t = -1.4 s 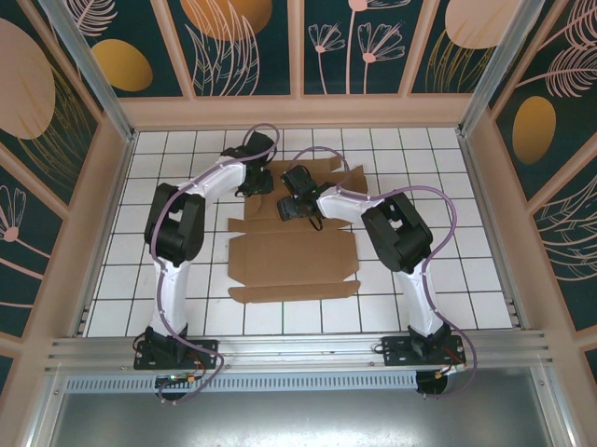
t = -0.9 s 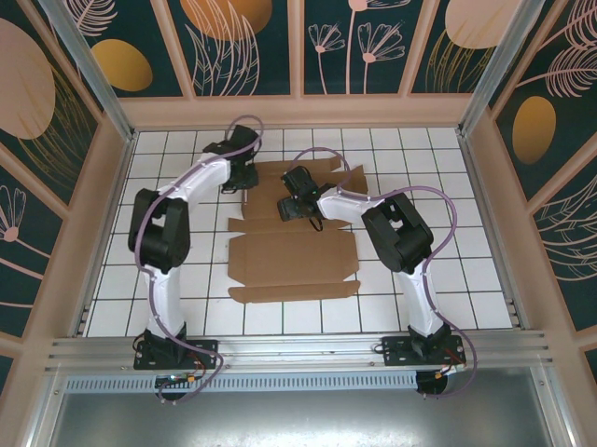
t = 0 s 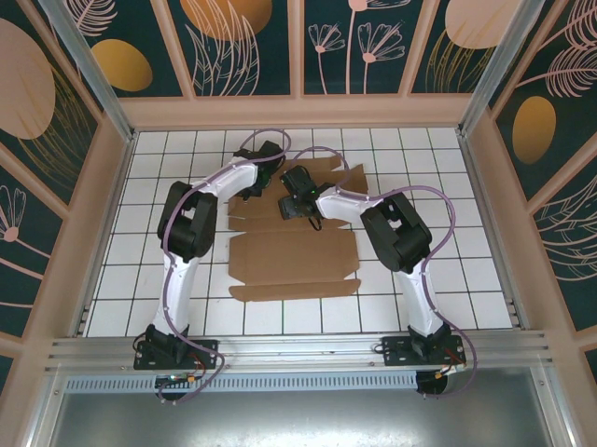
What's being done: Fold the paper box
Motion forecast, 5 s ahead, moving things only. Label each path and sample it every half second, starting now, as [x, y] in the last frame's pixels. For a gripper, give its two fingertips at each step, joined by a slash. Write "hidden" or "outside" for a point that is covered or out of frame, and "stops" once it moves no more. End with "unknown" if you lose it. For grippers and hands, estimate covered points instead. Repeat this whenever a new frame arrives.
brown cardboard box blank: [293, 229] [293, 229] [293, 229] [293, 229] [293, 229] [293, 231] [293, 234] [292, 228] [289, 212] stops
robot's left gripper: [233, 189]/[233, 189] [205, 190]/[226, 182] [220, 228]/[239, 219] [233, 223]/[248, 215] [251, 222]/[264, 214] [245, 189]/[259, 183] [280, 208]/[280, 208] [279, 217]/[279, 217] [289, 196]/[289, 196] [281, 197]/[281, 197] [265, 212]/[266, 212]
robot's right gripper: [288, 210]/[308, 204] [288, 210]/[308, 204] [288, 210]/[308, 204] [288, 210]/[308, 204] [288, 210]/[307, 204] [290, 210]/[309, 204] [315, 204]/[320, 203] [319, 201]/[319, 201] [325, 219]/[325, 219] [314, 218]/[335, 218] [348, 193]/[370, 196]

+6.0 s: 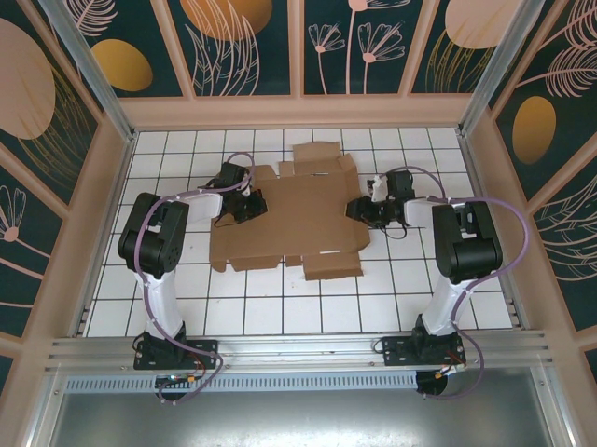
brown cardboard box blank: [289, 214] [285, 210] [280, 206] [278, 207] [275, 209] [271, 211] [269, 210] [267, 211] [259, 214] stops
robot's left gripper: [264, 210]/[264, 210] [264, 210]/[264, 210] [276, 186]/[278, 185] [294, 152]/[302, 142] [305, 147]/[315, 137] [304, 155]/[311, 149] [306, 158]/[306, 158] [290, 149]/[290, 149] [272, 153]/[272, 153] [252, 163]/[252, 163] [252, 158]/[252, 158]
robot's right gripper: [345, 213]/[353, 217] [349, 205]/[351, 205] [335, 181]/[337, 180] [331, 178]/[333, 177] [325, 178]/[327, 176] [318, 178]/[320, 177] [315, 185]/[325, 175] [306, 170]/[322, 159] [285, 227]/[289, 223] [320, 179]/[331, 176] [277, 247]/[279, 246]

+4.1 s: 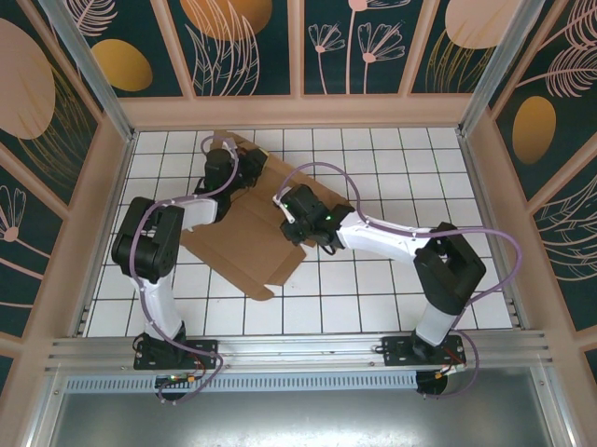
brown cardboard box blank: [257, 214] [259, 216] [261, 218] [263, 220] [265, 219] [267, 218] [267, 220] [260, 226] [258, 223] [258, 224] [263, 228]
robot's left gripper: [266, 154]/[266, 154] [252, 162]/[253, 162] [251, 160]/[251, 160] [246, 160]/[246, 159] [245, 163]/[245, 163] [249, 163]/[249, 163] [252, 163]/[252, 163] [251, 168]/[251, 168] [239, 164]/[239, 164] [245, 172]/[245, 172] [248, 176]/[248, 176]
robot's right gripper: [289, 226]/[293, 222] [315, 180]/[326, 177] [277, 254]/[278, 253] [288, 244]/[288, 244] [308, 223]/[308, 223] [313, 222]/[320, 217] [323, 210]/[336, 204] [317, 197]/[330, 194] [314, 179]/[330, 178] [313, 182]/[328, 183] [310, 181]/[327, 183]

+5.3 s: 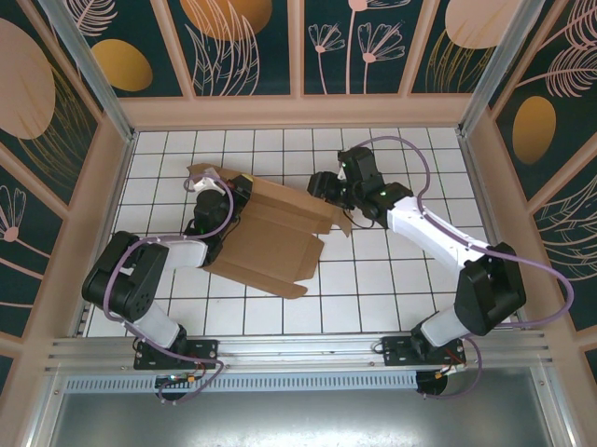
brown cardboard box blank: [263, 229] [263, 229] [263, 229] [258, 225] [255, 219] [254, 188] [257, 193] [263, 188] stops
robot's left gripper: [248, 177]/[248, 177] [249, 177]/[249, 177] [249, 176]/[249, 176] [244, 174]/[244, 174] [238, 171]/[238, 171] [229, 162]/[229, 162] [232, 169]/[232, 169] [239, 153]/[239, 153] [241, 154]/[241, 153] [240, 150]/[240, 150] [239, 146]/[239, 146]
robot's right gripper: [312, 185]/[326, 191] [318, 189]/[332, 196] [306, 206]/[321, 213] [300, 190]/[312, 197] [295, 179]/[305, 186] [288, 160]/[297, 166] [290, 166]/[302, 172] [311, 145]/[328, 153] [292, 175]/[301, 175] [287, 202]/[287, 202] [292, 227]/[292, 227]

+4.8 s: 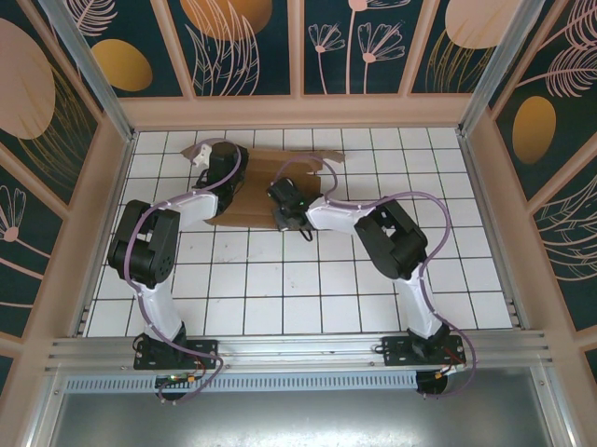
brown cardboard box blank: [265, 185] [264, 195] [265, 200] [265, 179] [264, 176] [255, 221] [254, 221] [253, 221] [251, 221] stops
robot's left gripper: [239, 150]/[239, 150] [237, 153]/[237, 153] [239, 161]/[239, 161] [244, 168]/[244, 168] [241, 163]/[241, 163] [231, 164]/[231, 164] [230, 167]/[230, 167] stops
robot's right gripper: [288, 215]/[288, 215] [293, 239]/[293, 239] [296, 239]/[296, 239] [298, 184]/[308, 182] [314, 177]/[323, 176] [302, 195]/[308, 193] [302, 220]/[304, 219] [310, 181]/[314, 181] [294, 167]/[304, 171] [286, 164]/[295, 170] [297, 160]/[308, 166]

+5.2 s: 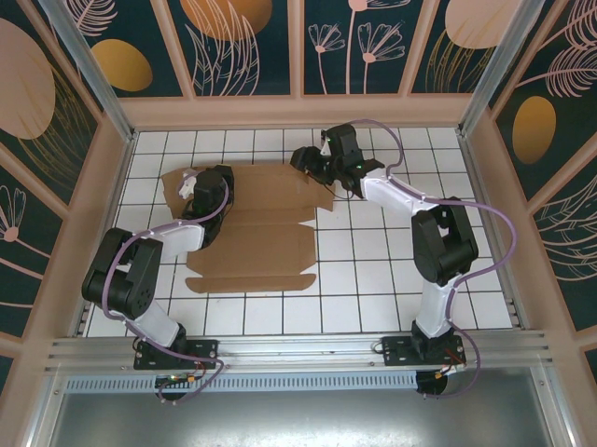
robot's right gripper: [292, 161]/[304, 168] [287, 166]/[296, 173] [314, 203]/[321, 205] [305, 209]/[317, 210] [300, 212]/[312, 215] [282, 216]/[293, 217] [340, 184]/[346, 184] [330, 190]/[335, 188] [301, 209]/[307, 202] [296, 205]/[307, 195] [291, 200]/[303, 190]

